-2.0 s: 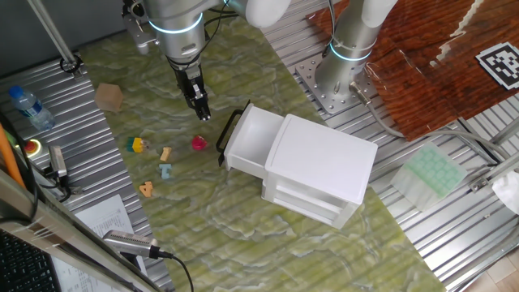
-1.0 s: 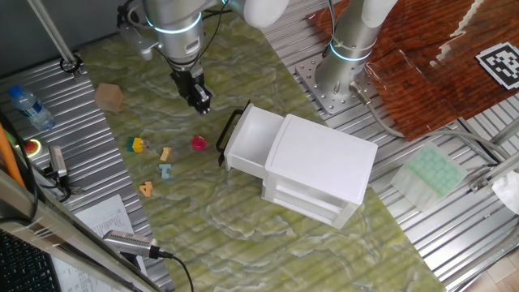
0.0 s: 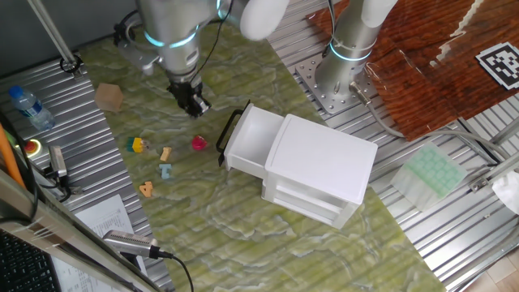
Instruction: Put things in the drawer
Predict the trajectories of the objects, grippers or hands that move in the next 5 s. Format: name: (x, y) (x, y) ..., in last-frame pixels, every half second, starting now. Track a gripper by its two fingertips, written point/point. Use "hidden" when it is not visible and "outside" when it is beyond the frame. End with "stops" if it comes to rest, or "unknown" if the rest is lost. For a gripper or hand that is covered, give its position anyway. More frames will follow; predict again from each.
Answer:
gripper: (193, 118)/(193, 118) (192, 127)/(192, 127) (191, 128)/(191, 128) (194, 134)/(192, 133) (197, 142)/(189, 136) (199, 146)/(189, 139) stops

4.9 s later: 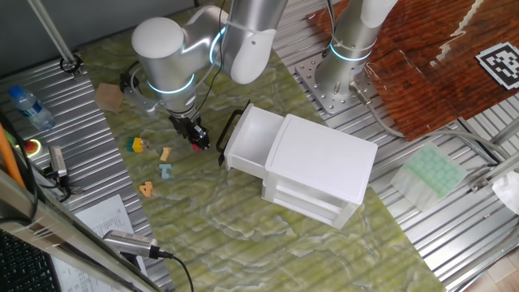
pink toy: (200, 143) (200, 143) (200, 143) (200, 143) (200, 143) (200, 143) (200, 143) (199, 143) (199, 143) (194, 136) (190, 126)
gripper: (201, 148)/(188, 139) (202, 148)/(188, 136) (202, 148)/(190, 137) (200, 147)/(191, 139) (202, 147)/(191, 137) (204, 149)/(191, 137) (203, 147)/(194, 139) (203, 146)/(195, 138) (203, 145)/(196, 139) (199, 140)/(192, 134) (196, 127)/(188, 121)

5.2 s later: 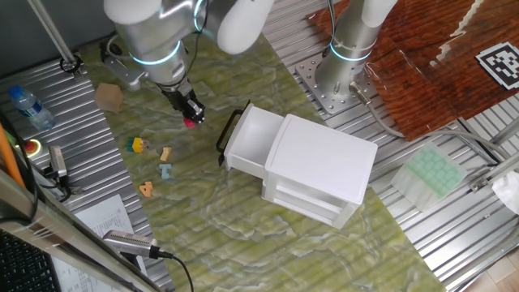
pink toy: (190, 121) (190, 121) (195, 119) (202, 115) (207, 113) (211, 113) (225, 115) (236, 123) (241, 127) (246, 132) (251, 135)
gripper: (196, 123)/(188, 116) (196, 122)/(188, 116) (198, 123)/(189, 118) (211, 118)/(202, 113) (214, 112)/(205, 107) (214, 113)/(203, 109) (232, 112)/(220, 108) (245, 123)/(234, 118) (254, 132)/(245, 126) stops

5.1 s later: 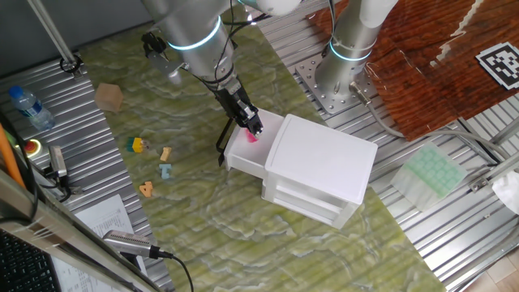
pink toy: (252, 135) (256, 138) (256, 138) (256, 138) (256, 138) (256, 138) (256, 138) (256, 138) (258, 138) (263, 140) (269, 142)
white drawer with black handle: (270, 148) (270, 148) (270, 148) (270, 148) (270, 148) (270, 148) (270, 148) (270, 148) (272, 149) (278, 150) (283, 152)
gripper: (255, 133)/(246, 125) (256, 134)/(241, 122) (236, 115)/(229, 111) (207, 108)/(207, 108) (212, 119)/(212, 119) (222, 118)/(222, 118) (229, 117)/(229, 117) (233, 119)/(233, 119) (236, 121)/(236, 121) (241, 124)/(241, 124) (246, 128)/(246, 128)

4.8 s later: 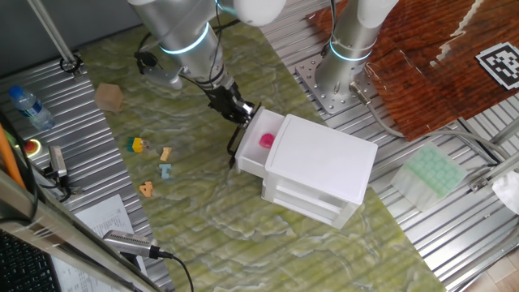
white drawer with black handle: (281, 152) (286, 154) (289, 155) (289, 155) (289, 155) (289, 155) (289, 155) (289, 155) (291, 155) (297, 157) (305, 161)
gripper: (244, 126)/(244, 126) (251, 130)/(251, 130) (251, 131)/(251, 131) (252, 130)/(252, 130) (251, 130)/(251, 130) (251, 130)/(251, 130) (251, 130)/(251, 130) (251, 129)/(251, 129) (253, 131)/(253, 131) (259, 133)/(259, 133) (267, 136)/(267, 136)

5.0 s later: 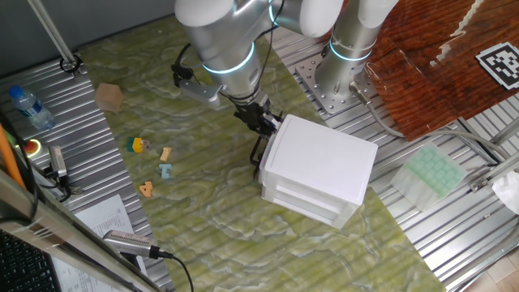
white drawer with black handle: (305, 161) (311, 162) (313, 164) stops
gripper: (266, 136)/(266, 136) (272, 138)/(272, 138) (273, 139)/(273, 139) (273, 138)/(273, 138) (275, 136)/(275, 136) (277, 136)/(277, 136) (279, 138)/(279, 138) (275, 136)/(275, 136) (265, 130)/(265, 130) (261, 132)/(261, 132) (263, 141)/(263, 141)

